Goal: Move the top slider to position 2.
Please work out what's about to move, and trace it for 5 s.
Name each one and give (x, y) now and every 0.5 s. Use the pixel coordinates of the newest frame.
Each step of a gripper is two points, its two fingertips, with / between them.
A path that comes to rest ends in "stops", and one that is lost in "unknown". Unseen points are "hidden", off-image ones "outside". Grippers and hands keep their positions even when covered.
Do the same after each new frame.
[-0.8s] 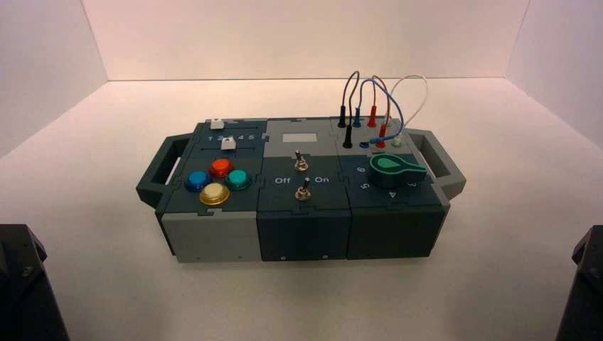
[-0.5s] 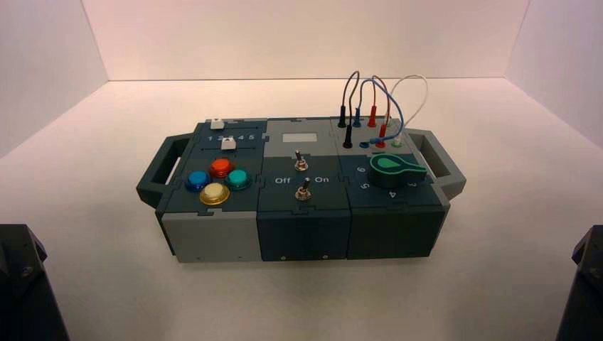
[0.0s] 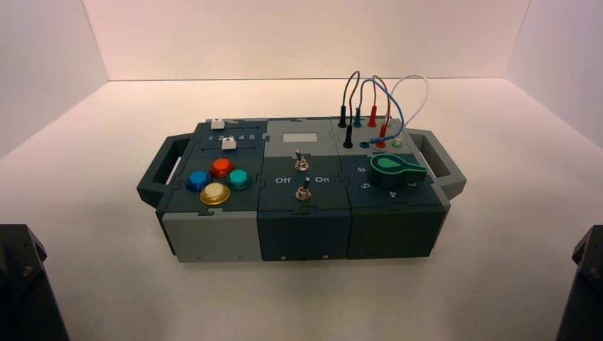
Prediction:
robot's left gripper: outside outside (127, 29)/(127, 29) (151, 66)/(151, 66) (187, 87)/(187, 87) (202, 111)/(202, 111) (204, 115)/(205, 115) (210, 119)/(211, 119) stops
robot's right gripper: outside (474, 22)/(474, 22) (437, 42)/(438, 42) (380, 52)/(381, 52) (362, 50)/(362, 50) stops

